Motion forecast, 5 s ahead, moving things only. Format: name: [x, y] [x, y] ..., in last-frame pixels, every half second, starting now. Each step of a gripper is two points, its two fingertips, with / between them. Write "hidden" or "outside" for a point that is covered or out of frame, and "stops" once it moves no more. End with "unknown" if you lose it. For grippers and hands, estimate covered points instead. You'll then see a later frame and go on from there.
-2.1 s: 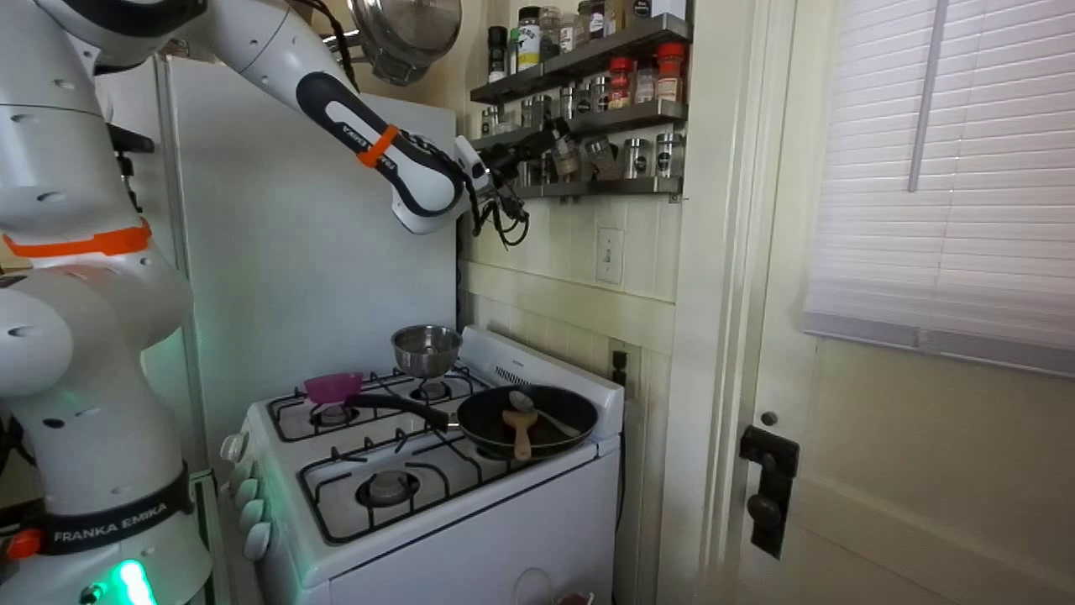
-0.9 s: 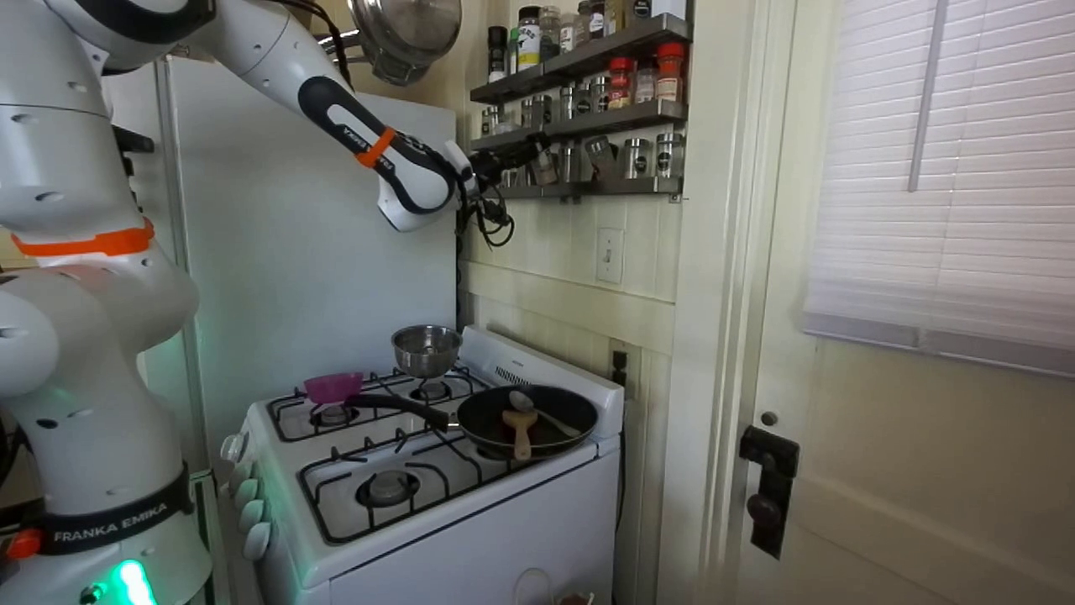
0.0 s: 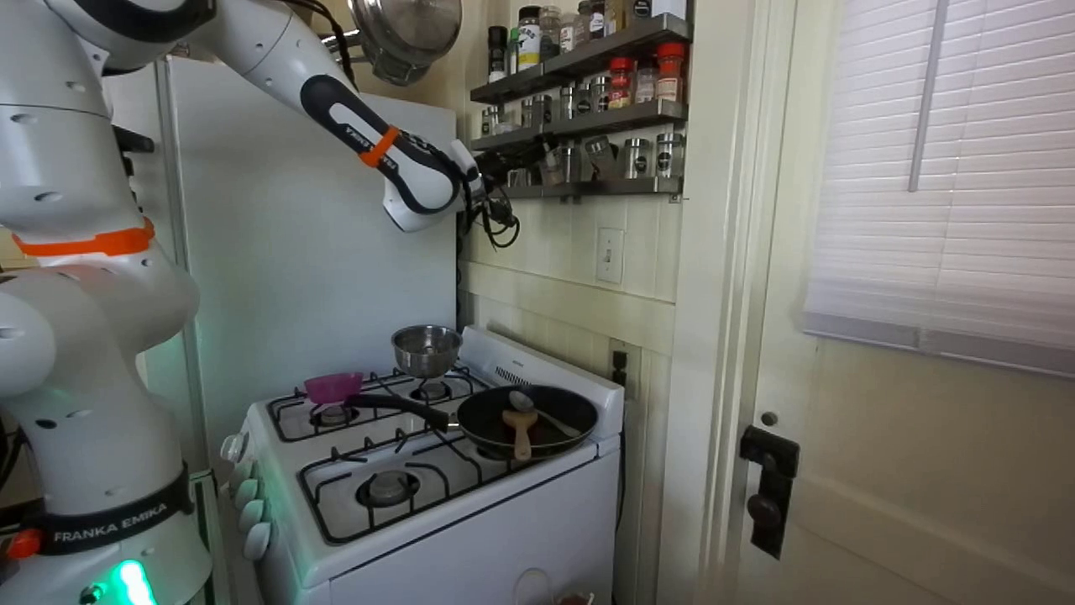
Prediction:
glass jar of light brown spice: [549, 163] [576, 160] [568, 161] [549, 161] [548, 164] [543, 168] [522, 186] [518, 178] [523, 155] [527, 149] [527, 145]
gripper: [554, 141]/[546, 142] [583, 136]/[574, 137] [573, 137]/[564, 138] [550, 141]/[541, 142] [552, 142]/[544, 144] [540, 148]/[532, 152] [523, 171]/[514, 174] [514, 159]/[506, 164] [519, 134]/[513, 141] [524, 129]/[518, 136] [518, 119]/[514, 126]

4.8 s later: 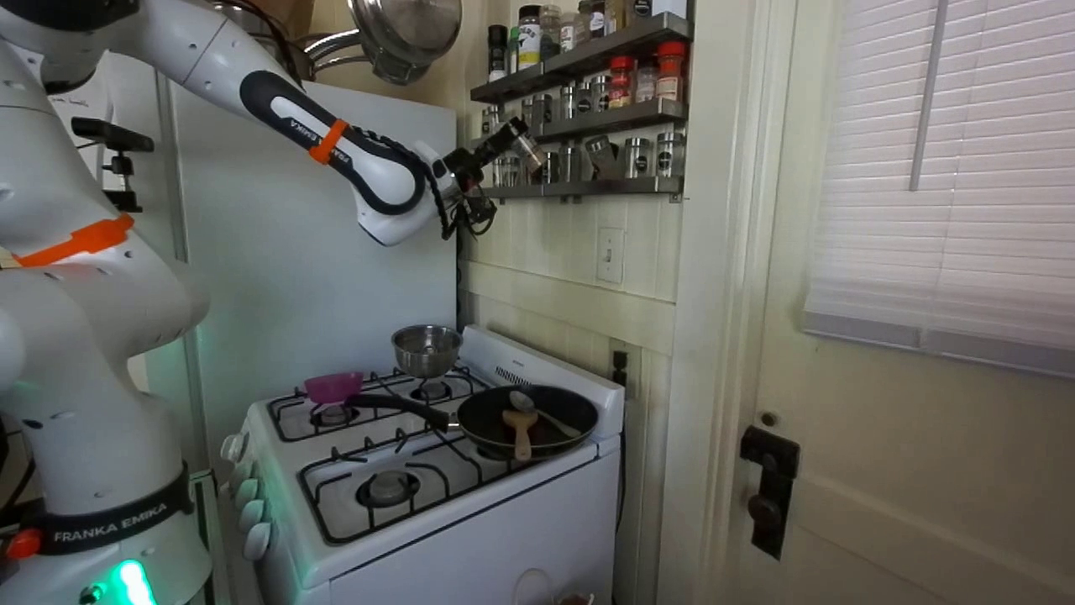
glass jar of light brown spice: [526, 148] [530, 141] [539, 141] [542, 143] [544, 145] [547, 146] [550, 147] [554, 149] [563, 153] [571, 160] [577, 161]
gripper: [523, 127]/[517, 134] [526, 118]/[521, 124] [535, 117]/[531, 122] [536, 117]/[531, 122] [542, 122]/[537, 126] [545, 126]/[538, 127] [554, 129]/[547, 130] [550, 126]/[543, 127] [563, 134]/[555, 134] [570, 141]/[562, 141] [579, 147]/[571, 146]

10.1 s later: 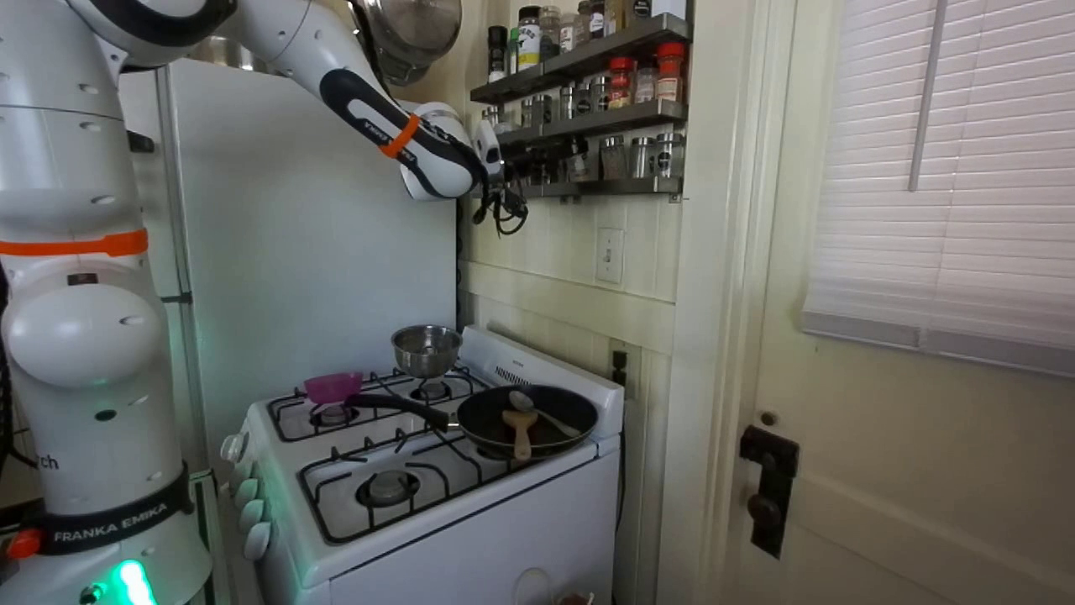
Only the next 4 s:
gripper: [586, 145]/[578, 146] [586, 144]/[578, 145] [587, 146]/[579, 148] [589, 147]/[577, 148] [589, 146]/[574, 148] [583, 144]/[570, 146] [571, 139]/[558, 142] [554, 145]/[542, 149] [524, 165]/[513, 168]

